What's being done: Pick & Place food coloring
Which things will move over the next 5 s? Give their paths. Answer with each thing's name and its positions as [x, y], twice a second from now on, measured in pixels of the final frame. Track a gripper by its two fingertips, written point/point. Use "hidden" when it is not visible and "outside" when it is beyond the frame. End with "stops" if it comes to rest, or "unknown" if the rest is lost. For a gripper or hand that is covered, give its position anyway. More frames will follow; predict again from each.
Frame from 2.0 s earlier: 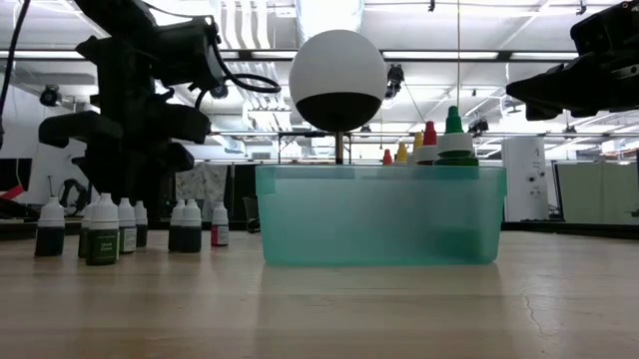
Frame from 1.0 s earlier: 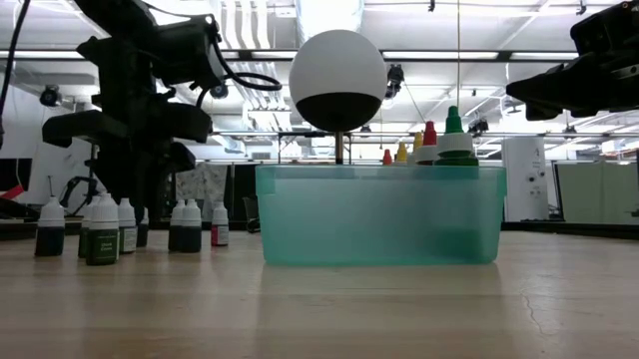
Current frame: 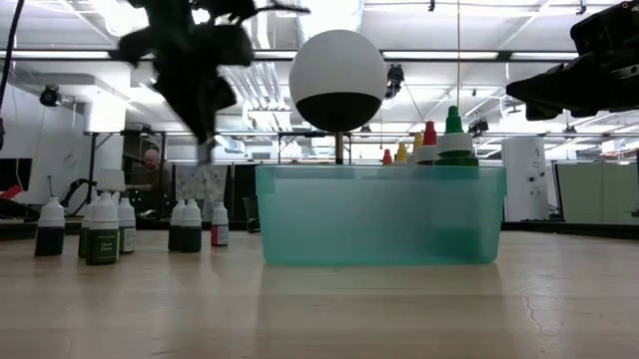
small dropper bottle with white cap: [205, 147] [262, 131] [292, 137] [308, 151] [316, 161] [317, 165] [319, 158] [323, 152] [323, 155] hidden hidden
robot's left gripper: [215, 142]/[212, 141] [269, 131]/[268, 129] [300, 137]/[299, 136] [313, 153]/[313, 151] [322, 164]/[321, 163] [321, 166]/[320, 165] [325, 156]/[325, 155] [327, 154]/[327, 153] [329, 154]/[329, 153] [328, 167]/[328, 166] [327, 184]/[326, 183]

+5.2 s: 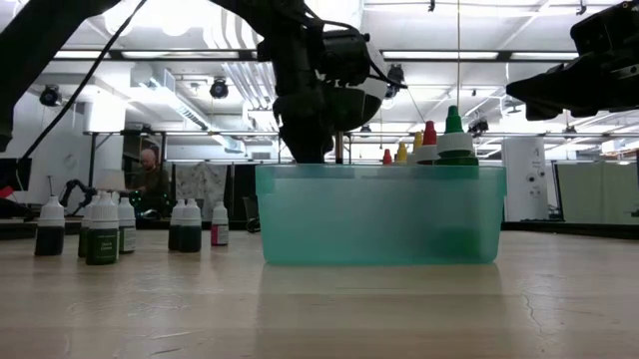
robot's left gripper: [322, 191]/[321, 190] [326, 210]/[326, 210] [335, 208]/[334, 208] [336, 212]/[335, 212] [334, 218]/[333, 218] stops

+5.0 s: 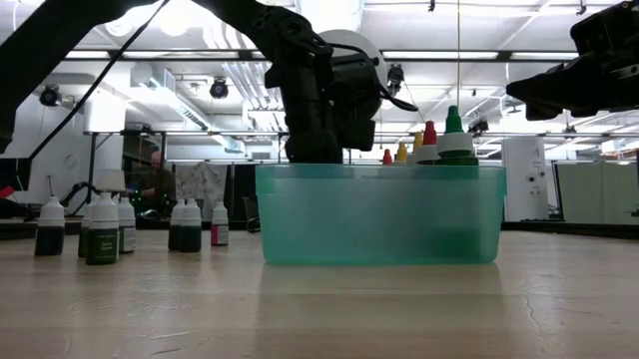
robot's left gripper: [333, 221]/[331, 222] [331, 210]/[330, 211] [347, 161]/[346, 160] [333, 121]/[333, 116] [302, 93]/[299, 87] [227, 98]/[218, 89] [205, 130]/[194, 124] [196, 178]/[182, 176] [202, 206]/[189, 206] [204, 220]/[190, 221] [207, 224]/[194, 225]

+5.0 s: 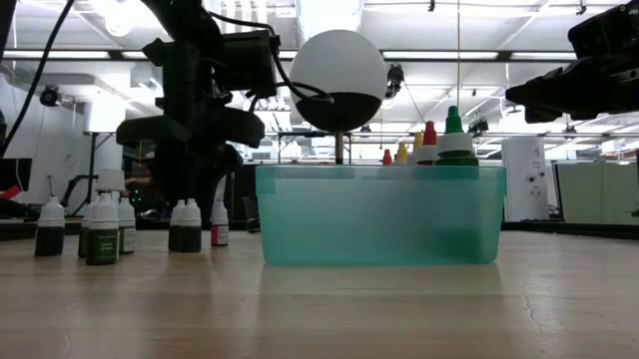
small dark food coloring bottle: hidden hidden [198, 215] [222, 183] [261, 149] [298, 144] [325, 151] [340, 163] hidden hidden hidden
robot's left gripper: [207, 224]/[194, 225] [207, 224]/[200, 225] [206, 223]/[202, 223] [229, 180]/[226, 179] [272, 142]/[270, 141] [302, 149]/[300, 147] [338, 145]/[337, 144] [344, 169]/[343, 167] [344, 174]/[340, 174] [359, 173]/[354, 174] [353, 192]/[349, 193]

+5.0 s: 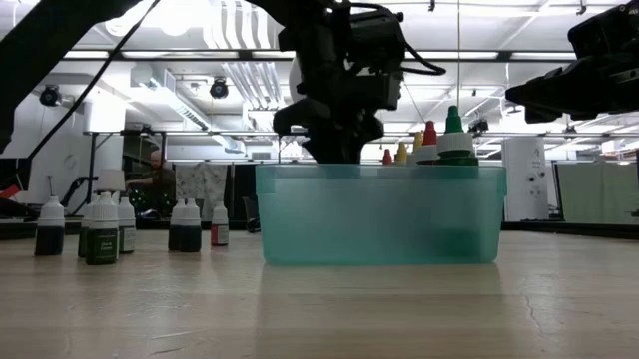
robot's left gripper: [353, 192]/[349, 193] [360, 179]/[360, 179] [359, 194]/[358, 193] [360, 210]/[359, 209] [359, 211]/[357, 212] [358, 215]/[357, 215] [358, 219]/[356, 219] stops

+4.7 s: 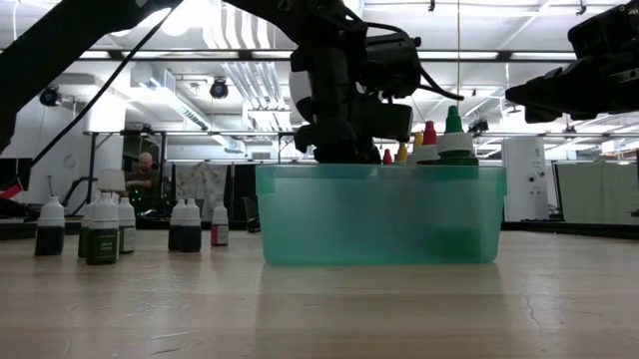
robot's left gripper: [359, 223]/[356, 224] [362, 223]/[357, 225] [358, 217]/[352, 219] [377, 190]/[373, 191] [375, 158]/[372, 156] [361, 143]/[358, 140] [287, 129]/[286, 128] [250, 93]/[250, 93] [209, 102]/[209, 102] [204, 101]/[204, 101] [218, 111]/[218, 111]

